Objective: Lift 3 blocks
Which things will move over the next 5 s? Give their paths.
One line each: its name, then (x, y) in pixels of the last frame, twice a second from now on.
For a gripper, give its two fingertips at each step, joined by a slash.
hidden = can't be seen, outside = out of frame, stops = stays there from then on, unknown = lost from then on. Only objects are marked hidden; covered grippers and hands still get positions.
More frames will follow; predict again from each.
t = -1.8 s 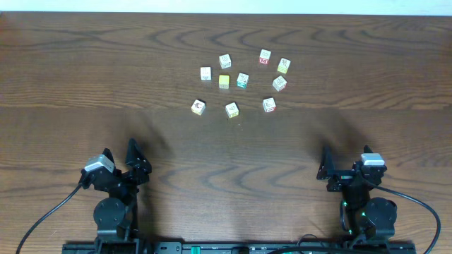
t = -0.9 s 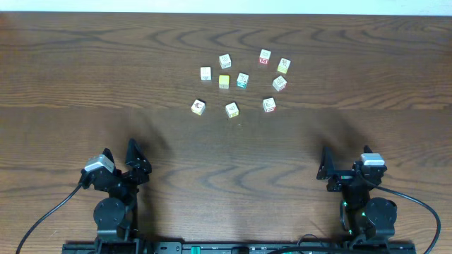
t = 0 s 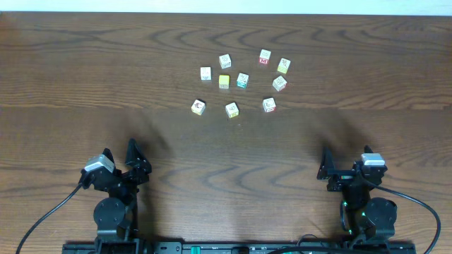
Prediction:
robot's left gripper: (106, 151)/(130, 141) (106, 151)/(130, 141) (106, 151)/(130, 141) (106, 151)/(130, 141) (106, 151)/(131, 141) (106, 151)/(131, 141) (106, 151)/(131, 141) (106, 151)/(131, 141) (106, 151)/(131, 141) (109, 150)/(134, 142) (127, 152)/(150, 146)
robot's right gripper: (326, 147)/(364, 147) (326, 146)/(364, 147) (310, 152)/(345, 143) (304, 130)/(338, 124) (266, 103)/(298, 97) (264, 105)/(293, 99) (262, 106)/(286, 101) (262, 100)/(279, 95) (261, 102)/(267, 100) (267, 109)/(273, 108) (263, 130)/(270, 130)

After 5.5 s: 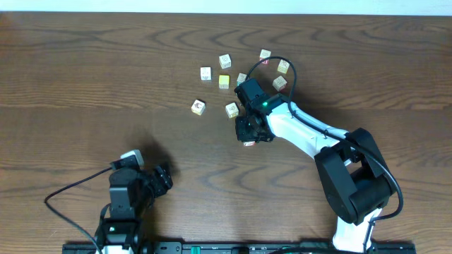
cream picture block with red side: (280, 83) (280, 83) (280, 83) (280, 83) (280, 83) hidden hidden hidden hidden (288, 93) (282, 117)
robot's left gripper: (143, 171)/(164, 164) (147, 154)/(168, 148) (162, 140)/(182, 135) (194, 124)/(212, 121) (193, 115)/(214, 113) (179, 107)/(201, 108) (180, 108)/(200, 109) (186, 105)/(199, 106) (188, 106)/(196, 107) (194, 101)/(202, 102) (200, 133)/(209, 134)
robot's right gripper: (243, 136)/(250, 136) (241, 135)/(261, 134) (272, 94)/(304, 92) (271, 96)/(298, 91) (279, 87)/(304, 81) (274, 90)/(292, 84) (272, 85)/(286, 80) (275, 84)/(283, 81) (276, 84)/(283, 82) (282, 93)/(290, 91) (291, 110)/(298, 109)

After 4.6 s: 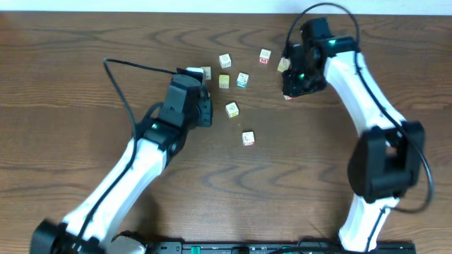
cream picture block with red side: (288, 93) (280, 123) (271, 131) hidden hidden hidden hidden hidden (265, 138) stops
robot's left gripper: (196, 98)/(205, 99) (204, 137)/(212, 138) (212, 136)/(220, 136) (215, 136)/(223, 136) (227, 143)/(235, 144) (226, 143)/(236, 144) (224, 143)/(241, 144) (223, 142)/(241, 143) (217, 139)/(218, 139) (210, 146)/(211, 146) (215, 143)/(216, 143)
robot's right gripper: (285, 92)/(293, 90) (285, 124)/(292, 123) (268, 131)/(275, 130) (265, 137)/(272, 135) (261, 139)/(268, 137) (260, 139)/(268, 137) (257, 141)/(272, 138) (260, 142)/(275, 138) (284, 129)/(284, 129) (289, 133)/(289, 133) (280, 138)/(280, 138)

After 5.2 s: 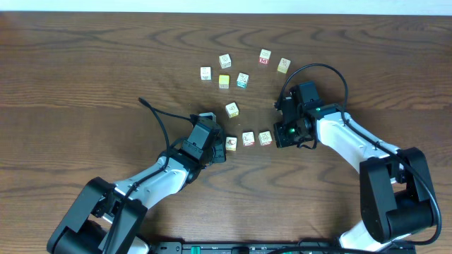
robot's left gripper: (216, 143)/(217, 143) (220, 141)/(221, 141) (226, 142)/(227, 142) (222, 149)/(223, 149) (227, 143)/(228, 143) (223, 149)/(224, 149) (228, 160)/(229, 160) (237, 159)/(238, 159) (237, 156)/(238, 156) (235, 152)/(236, 152) (235, 150)/(236, 150)
robot's right gripper: (277, 138)/(277, 138) (272, 140)/(272, 140) (266, 142)/(266, 142) (271, 144)/(271, 144) stops

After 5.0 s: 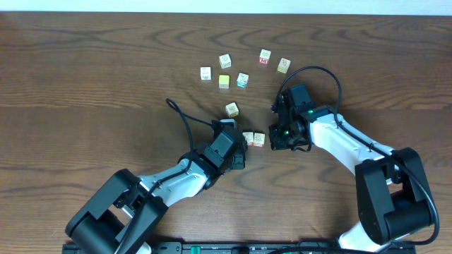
robot's left gripper: (235, 150)/(236, 150) (235, 149)/(236, 149) (235, 147)/(236, 147) (236, 147)/(237, 147) (236, 151)/(237, 151) (237, 152)/(238, 152) (252, 173)/(253, 173) (215, 149)/(216, 149) (209, 140)/(210, 140) (218, 139)/(219, 139) (224, 136)/(225, 136)
robot's right gripper: (273, 141)/(273, 141) (270, 141)/(270, 141) (267, 140)/(267, 140) (267, 139)/(267, 139) (267, 139)/(267, 139) (265, 137)/(265, 137) (269, 138)/(269, 138) (271, 138)/(271, 138) (269, 138)/(269, 138) (265, 142)/(265, 142) (262, 143)/(262, 143)

